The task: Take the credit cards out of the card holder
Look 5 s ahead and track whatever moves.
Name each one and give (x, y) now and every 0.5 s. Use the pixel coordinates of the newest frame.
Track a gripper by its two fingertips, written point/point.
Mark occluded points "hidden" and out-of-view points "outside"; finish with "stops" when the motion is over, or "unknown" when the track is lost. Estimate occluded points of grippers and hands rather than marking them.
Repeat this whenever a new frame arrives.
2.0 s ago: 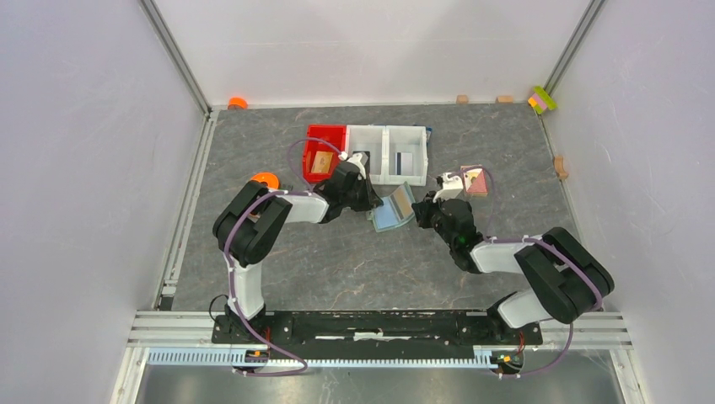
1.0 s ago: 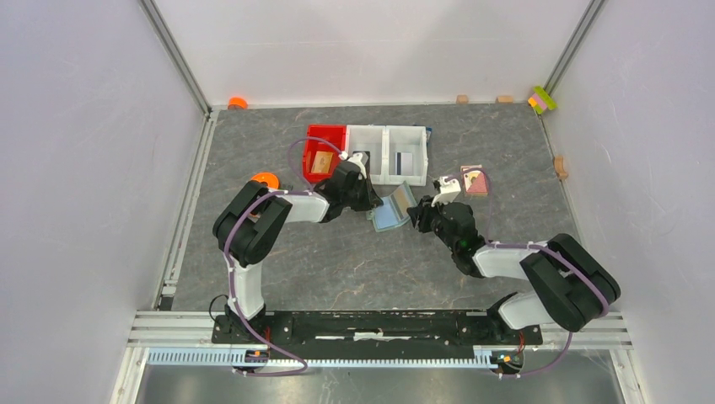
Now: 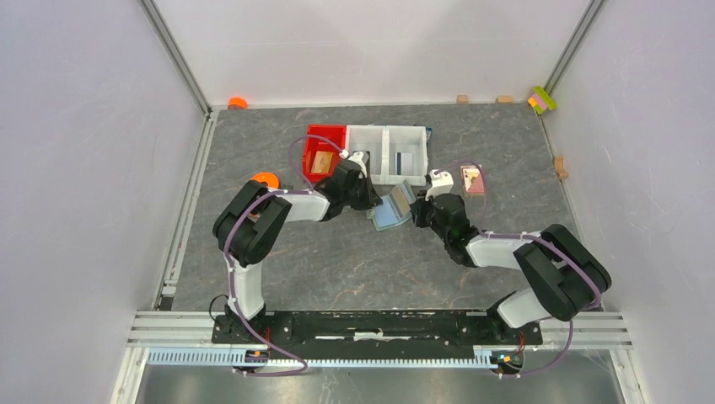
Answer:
light blue card holder: (394, 209) (392, 209) (392, 210) (395, 209) (397, 209) (401, 209) (405, 211) (407, 211) stops
robot's left gripper: (381, 202)/(381, 202) (382, 203)/(382, 203) (384, 204)/(384, 204) (384, 201)/(391, 200) (383, 201)/(397, 198) (389, 201)/(389, 201) (390, 202)/(390, 202) (396, 200)/(396, 200) stops
robot's right gripper: (411, 205)/(415, 204) (399, 209)/(415, 205) (408, 210)/(408, 210) (412, 209)/(412, 209) (412, 208)/(412, 208) (412, 210)/(421, 209) (423, 203)/(434, 202) (414, 203)/(423, 202) (413, 212)/(420, 212) stops

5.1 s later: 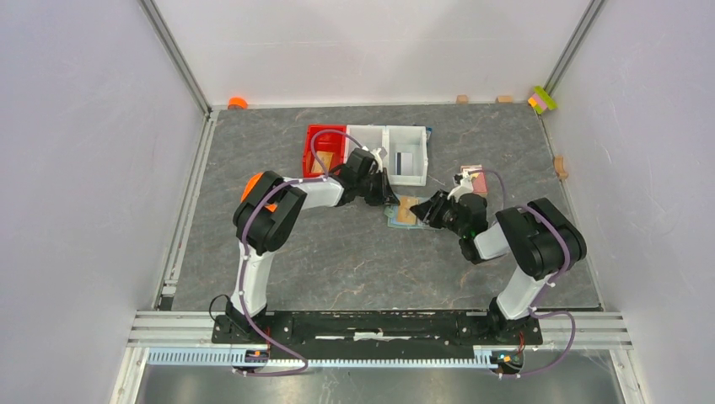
gold credit card: (408, 210) (409, 210) (412, 212) (411, 212) (411, 212) (412, 212) (412, 212) (421, 213) (415, 212) (414, 212) (427, 211)
robot's right gripper: (412, 207)/(417, 209) (417, 209)/(417, 209) (423, 210)/(423, 210) (419, 207)/(426, 209) (412, 203)/(421, 206) (416, 208)/(419, 209) (419, 210)/(419, 210) (430, 212)/(430, 212) (423, 212)/(424, 213) (418, 212)/(418, 212) (433, 211)/(433, 211)

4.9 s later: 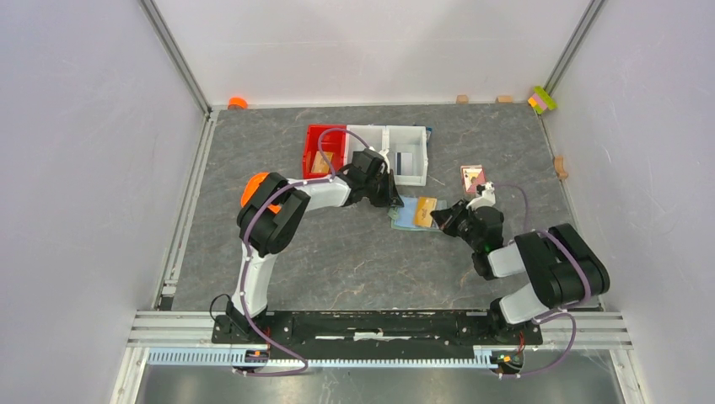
gold credit card: (426, 212) (434, 205) (416, 194) (375, 171) (333, 154) (324, 154) stops
robot's left gripper: (400, 205)/(400, 205) (389, 206)/(393, 206) (371, 204)/(383, 204) (337, 185)/(351, 183) (310, 181)/(325, 175) (311, 181)/(326, 176) (325, 183)/(341, 179) (355, 198)/(371, 198) (375, 208)/(388, 209) (386, 210)/(395, 211) (388, 210)/(388, 210)
robot's right gripper: (434, 211)/(434, 211) (442, 206)/(442, 206) (430, 199)/(430, 199) (380, 167)/(380, 167) (341, 152)/(341, 152) (322, 144)/(327, 144) (346, 149)/(359, 147) (403, 188)/(426, 184) (432, 205)/(454, 206) (427, 215)/(442, 216) (431, 214)/(439, 216)

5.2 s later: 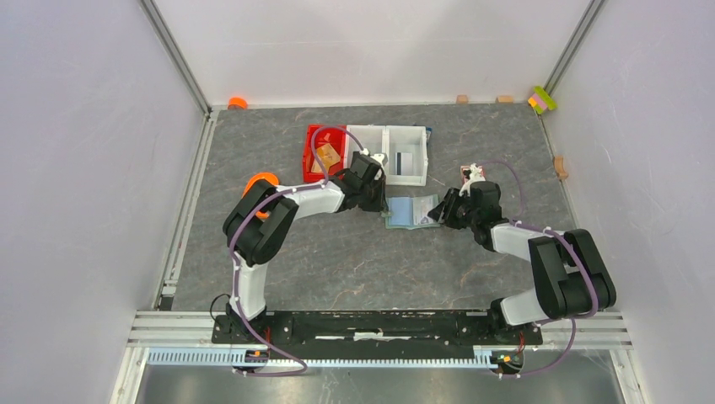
light blue card holder: (412, 212) (408, 214) (403, 219) (401, 223) stops
robot's left gripper: (387, 210)/(387, 210) (386, 209)/(388, 209) (377, 206)/(389, 208) (396, 215)/(397, 215) (394, 217)/(394, 217) (396, 217)/(396, 217) (397, 217)/(397, 217) (397, 217)/(397, 217) (401, 217)/(401, 217) (402, 218)/(402, 218) (392, 218)/(392, 218)
robot's right gripper: (429, 213)/(436, 215) (428, 216)/(433, 217) (427, 216)/(427, 216) (426, 226)/(430, 226) (421, 223)/(435, 225) (417, 231)/(423, 233) (415, 228)/(420, 230) (414, 221)/(418, 223) (406, 226)/(411, 228) (413, 233)/(415, 233) (418, 226)/(418, 226)

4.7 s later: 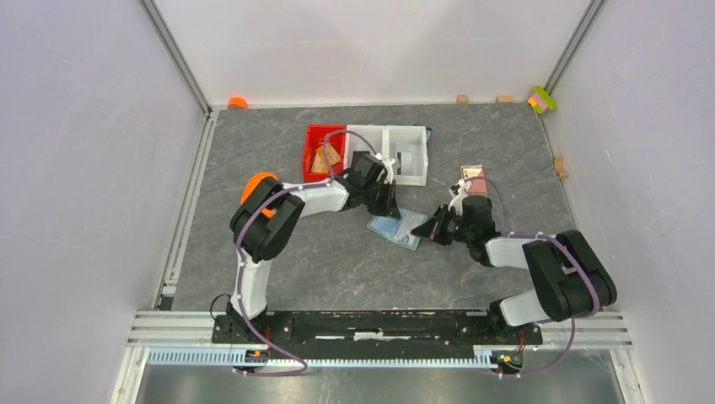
light blue card holder: (398, 228) (399, 222) (400, 217) (407, 216) (410, 217) (411, 219) (413, 221) (411, 220) stops
robot's left gripper: (399, 218)/(399, 218) (395, 213)/(396, 213) (403, 209)/(404, 209) (371, 206)/(387, 206) (380, 210)/(394, 210) (388, 214)/(388, 214) stops
robot's right gripper: (414, 231)/(414, 231) (417, 223)/(417, 223) (416, 222)/(416, 222) (427, 219)/(427, 219) (427, 220)/(427, 220) (425, 221)/(431, 222) (431, 229)/(439, 229) (430, 227)/(435, 227) (428, 225)/(432, 224) (426, 220)/(429, 220) (425, 221)/(425, 221)

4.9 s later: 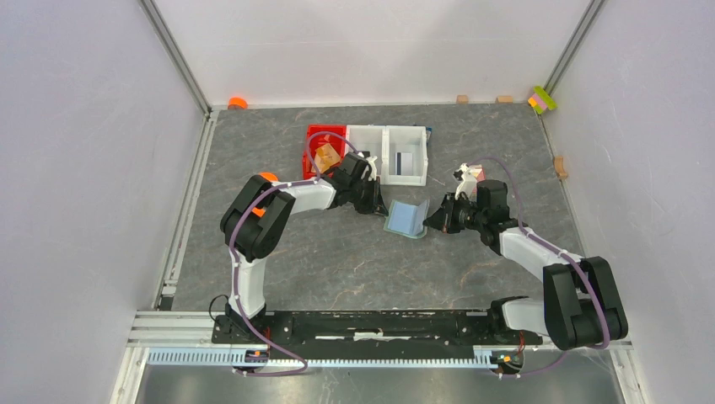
robot's left gripper: (387, 214)/(387, 214) (387, 214)/(387, 214) (387, 214)/(387, 214) (387, 214)/(387, 214) (391, 217)/(391, 217) (395, 216)/(395, 216) (398, 217)/(407, 216) (403, 216)/(408, 216) (405, 217)/(405, 217) (397, 220)/(397, 220) (396, 220)/(396, 220)
robot's right gripper: (425, 221)/(425, 221) (423, 223)/(430, 223) (420, 222)/(434, 222) (420, 221)/(435, 222) (415, 220)/(430, 221) (416, 219)/(425, 219) (417, 217)/(423, 217) (419, 217)/(423, 217) (419, 222)/(442, 222) stops

